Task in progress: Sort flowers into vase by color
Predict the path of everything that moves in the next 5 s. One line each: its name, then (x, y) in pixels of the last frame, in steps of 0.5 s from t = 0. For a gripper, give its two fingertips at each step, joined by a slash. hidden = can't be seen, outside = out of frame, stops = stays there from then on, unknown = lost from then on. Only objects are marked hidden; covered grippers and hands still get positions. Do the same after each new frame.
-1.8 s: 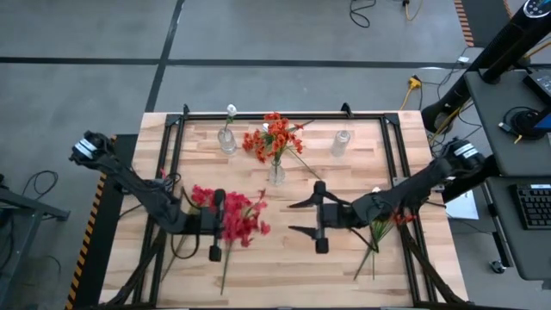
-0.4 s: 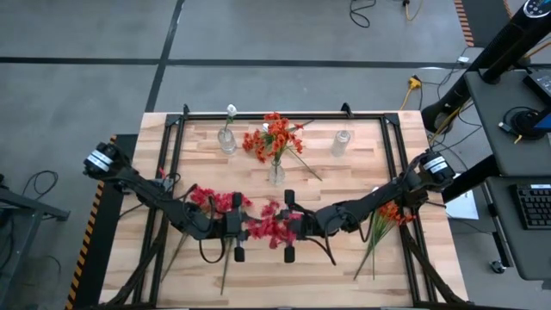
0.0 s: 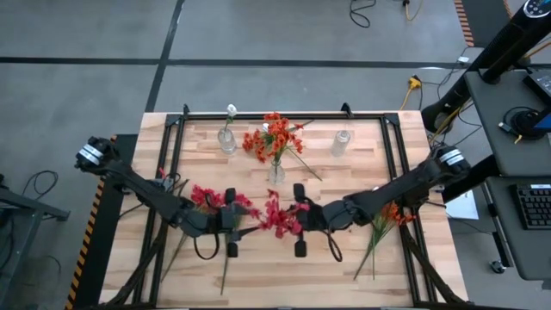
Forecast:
magenta flower sprig: (281, 219) (317, 179) (343, 146) (354, 101) (362, 85) (360, 88) (360, 91) (357, 96) (354, 103) stops
robot's left gripper: (261, 215)/(262, 227) (247, 207)/(248, 219) (243, 211)/(242, 222) (234, 197)/(234, 208) stops
robot's right gripper: (270, 220)/(270, 219) (308, 186)/(308, 186) (329, 148)/(330, 148) (351, 97)/(351, 97) (351, 89)/(352, 89) (352, 92)/(353, 92) (351, 94)/(352, 93) (348, 95)/(354, 94) (344, 96)/(355, 94) (345, 101)/(360, 97) (345, 104)/(363, 99)

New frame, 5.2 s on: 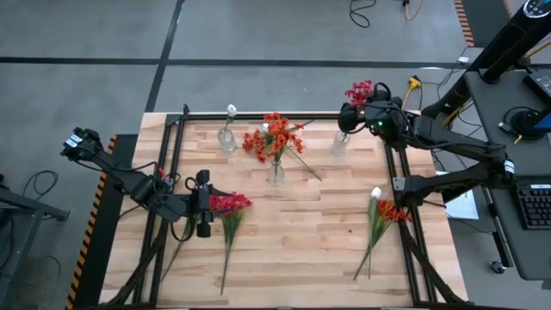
robot's right gripper: (346, 104)/(364, 99) (344, 107)/(362, 103) (344, 105)/(363, 100) (350, 107)/(369, 103) (341, 164)/(357, 155) (314, 187)/(326, 176) (305, 174)/(316, 163) (300, 169)/(308, 160) (304, 165)/(305, 164) (307, 163)/(307, 163) (322, 171)/(322, 171)

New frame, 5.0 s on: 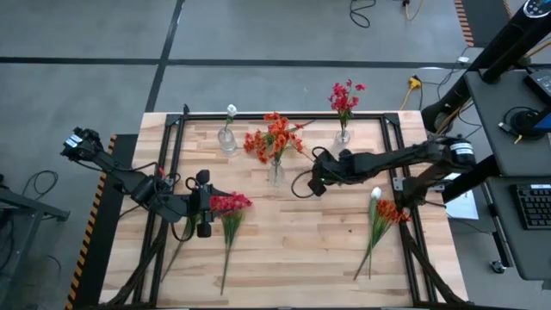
white tulip: (295, 147) (302, 146) (307, 147) (312, 142) (317, 129) (305, 139) (291, 152) (286, 157) stops
orange flower sprig: (279, 142) (279, 142) (279, 142) (282, 136) (292, 127) (291, 133) (281, 145) (277, 150) (277, 152) (276, 151) (279, 147)
robot's left gripper: (233, 197)/(233, 208) (234, 197)/(234, 208) (244, 202)/(245, 214) (251, 206)/(251, 218) (251, 204)/(251, 217) (251, 204)/(251, 217) (255, 204)/(256, 217) (260, 178)/(267, 193) (256, 158)/(267, 173) (269, 154)/(277, 168) (270, 153)/(278, 166)
robot's right gripper: (322, 171)/(322, 171) (326, 177)/(326, 177) (328, 177)/(328, 177) (335, 176)/(335, 176) (343, 160)/(343, 160) (331, 174)/(331, 174) (322, 184)/(322, 184) (319, 183)/(319, 183) (318, 182)/(318, 182) (319, 180)/(319, 180) (323, 179)/(323, 179)

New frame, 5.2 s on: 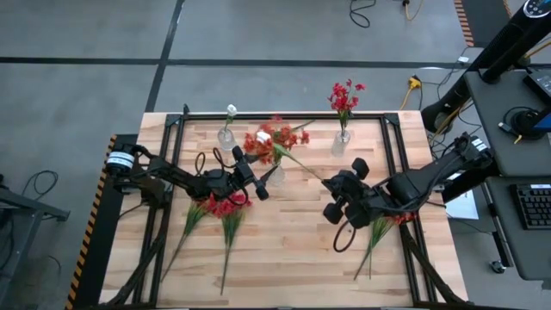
white tulip: (290, 156) (289, 152) (289, 152) (289, 152) (289, 152) (290, 147) (290, 140) (289, 133) (288, 135) (275, 173) (252, 212)
robot's left gripper: (270, 154)/(277, 166) (266, 164)/(273, 177) (254, 153)/(263, 166) (264, 144)/(273, 155) (272, 142)/(278, 150) (273, 145)/(274, 146) (274, 146)/(274, 147) (273, 147)/(275, 150) (262, 151)/(271, 160) (244, 193)/(246, 208) (244, 201)/(243, 217)
robot's right gripper: (323, 181)/(323, 181) (322, 177)/(322, 177) (322, 176)/(322, 176) (322, 176)/(322, 176) (322, 176)/(322, 176) (323, 174)/(323, 174) (322, 167)/(322, 167) (322, 162)/(322, 162) (321, 161)/(321, 161) (316, 190)/(316, 190) (290, 217)/(290, 217)

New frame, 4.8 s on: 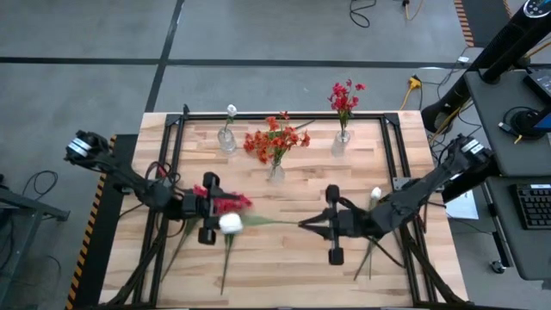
white tulip: (258, 221) (242, 198) (235, 201) (233, 202) (235, 200) (237, 195) (223, 169) (211, 145) (204, 126) stops
robot's left gripper: (240, 200)/(239, 215) (252, 202)/(253, 219) (255, 202)/(257, 217) (256, 209)/(256, 209) (258, 205)/(258, 205) (247, 194)/(247, 194) (228, 170)/(228, 170) (216, 139)/(216, 139) (212, 124)/(212, 124) stops
robot's right gripper: (298, 223)/(298, 223) (277, 211)/(277, 211) (265, 210)/(265, 210) (264, 209)/(264, 209) (264, 212)/(265, 207) (281, 204)/(284, 191) (301, 182)/(305, 169) (307, 171)/(310, 158) stops

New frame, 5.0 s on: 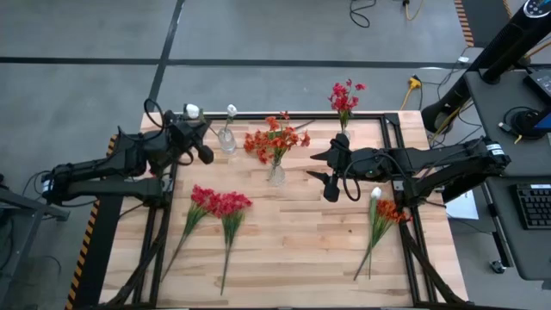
white tulip: (206, 123) (204, 116) (205, 112) (209, 109) (213, 109) (215, 110) (216, 111) (216, 111) (216, 111) (217, 112) (218, 126)
robot's left gripper: (211, 120)/(211, 120) (210, 114)/(210, 114) (211, 108)/(211, 108) (215, 107)/(215, 107) (218, 109)/(218, 109) (220, 110)/(220, 110) stops

